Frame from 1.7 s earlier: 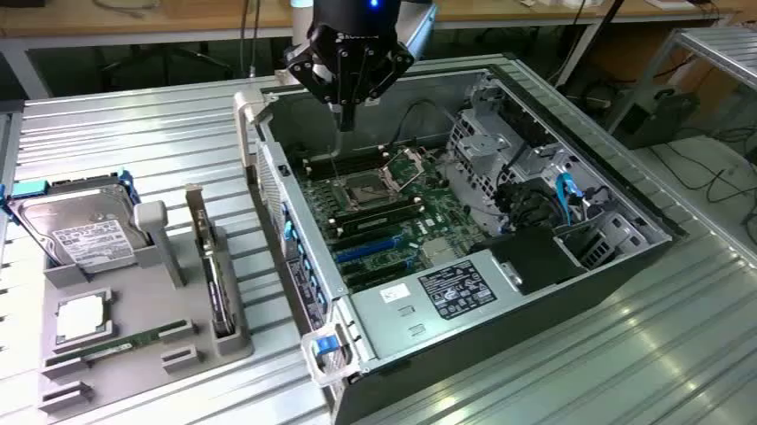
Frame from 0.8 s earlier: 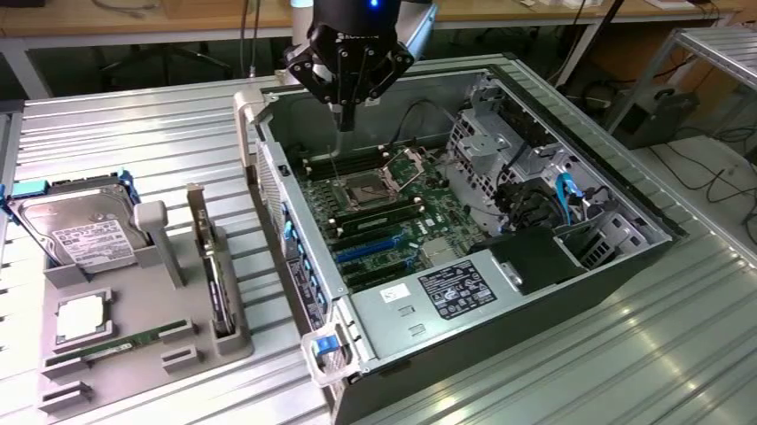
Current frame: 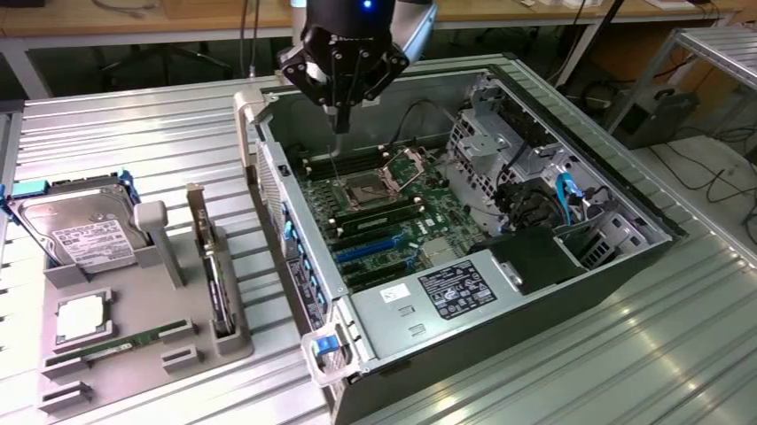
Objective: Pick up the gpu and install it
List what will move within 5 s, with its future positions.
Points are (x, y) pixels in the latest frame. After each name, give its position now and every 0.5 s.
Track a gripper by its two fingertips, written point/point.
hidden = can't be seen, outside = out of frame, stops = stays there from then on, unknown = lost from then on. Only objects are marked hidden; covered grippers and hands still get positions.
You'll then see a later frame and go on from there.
gripper: (340, 130)/(339, 130) (315, 142)/(315, 142) (300, 151)/(300, 152) (284, 162)/(284, 162) (264, 176)/(263, 176) (240, 189)/(239, 189) (207, 204)/(207, 204) (197, 209)/(196, 209) (197, 209)/(196, 209) (197, 209)/(196, 209) (205, 207)/(187, 211)

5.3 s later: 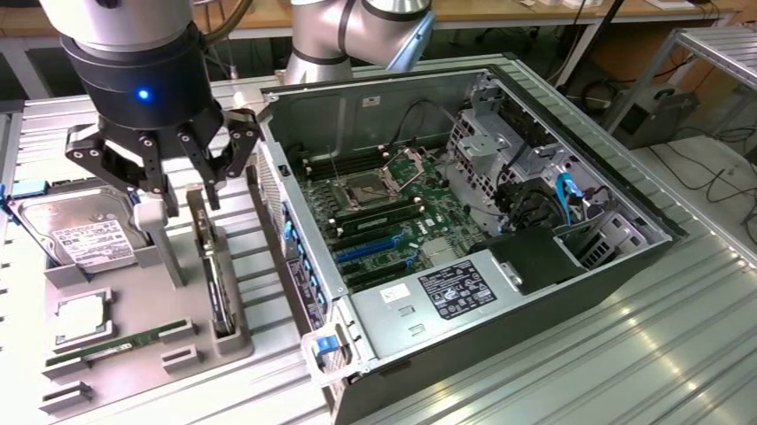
gripper: (212, 206)/(180, 212) (217, 217)/(182, 224) (220, 228)/(186, 235) (223, 235)/(189, 242) (225, 241)/(191, 248) (227, 250)/(194, 257) (228, 256)/(197, 263) (230, 262)/(198, 269) (230, 267)/(200, 274) stops

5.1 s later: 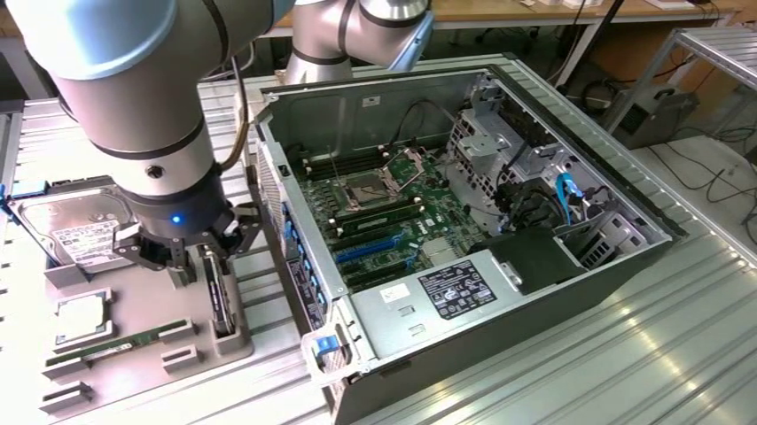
graphics card: (214, 275) (214, 275) (214, 275) (213, 275) (212, 274) (211, 271) (210, 262) (208, 253) (207, 244) (211, 231) (222, 212)
gripper: (226, 271)/(196, 278) (227, 274)/(197, 281) (227, 275)/(198, 282) (223, 276)/(202, 281) (220, 277)/(205, 281) (218, 272)/(203, 276) (216, 262)/(201, 266) (215, 250)/(199, 254) (215, 238)/(198, 242) (215, 226)/(197, 230) (215, 210)/(197, 214)

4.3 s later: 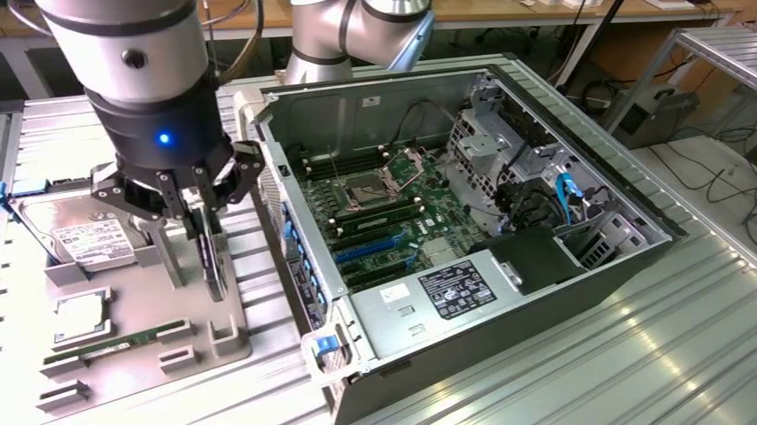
graphics card: (206, 238) (218, 220) (229, 201) (241, 182) (263, 172) (288, 166) (320, 163) (344, 162) (363, 162) (383, 162) (402, 162)
gripper: (215, 231)/(198, 235) (215, 218)/(197, 222) (223, 195)/(203, 199) (246, 177)/(226, 181) (275, 159)/(255, 163) (300, 154)/(281, 157) (324, 153)/(306, 156) (358, 155)/(342, 158) (376, 156)/(361, 159) (396, 157)/(381, 160) (414, 158)/(401, 160)

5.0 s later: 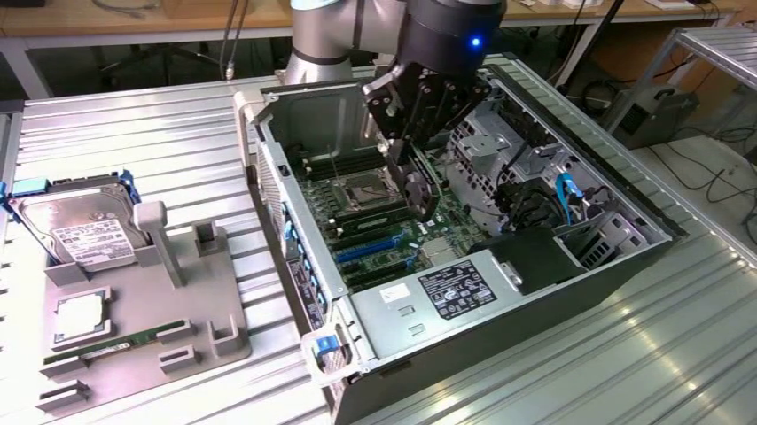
gripper: (414, 158)/(401, 160) (427, 156)/(414, 159) (428, 155)/(415, 158) (428, 155)/(415, 158) (427, 155)/(415, 158) (426, 155)/(414, 159) (425, 155)/(414, 160) (423, 156)/(414, 162) (422, 159)/(414, 165) (420, 161)/(414, 169) (419, 164)/(414, 172)

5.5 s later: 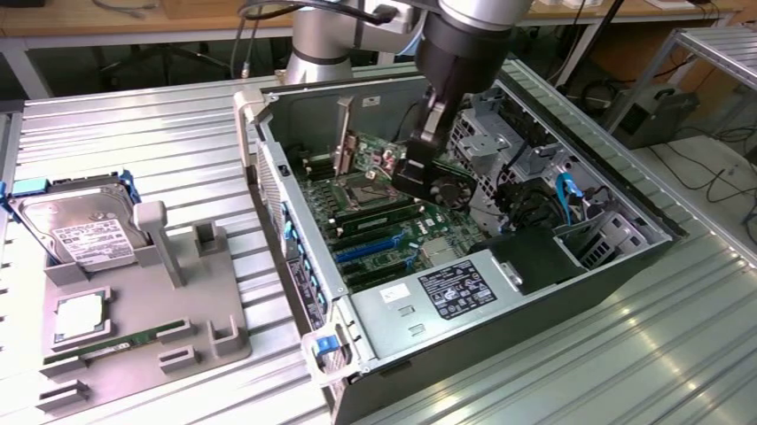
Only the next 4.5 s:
graphics card: (403, 170) (403, 172) (402, 174) (401, 175) (401, 177) (400, 181) (397, 186) (394, 190) (390, 195) (388, 201)
gripper: (417, 167)/(413, 176) (416, 168)/(414, 178) (416, 169)/(415, 178) (416, 169)/(416, 179) (415, 170)/(417, 181) (414, 173)/(418, 183) (412, 175)/(419, 185) (409, 176)/(416, 186) (401, 181)/(408, 191) (398, 188)/(404, 198)

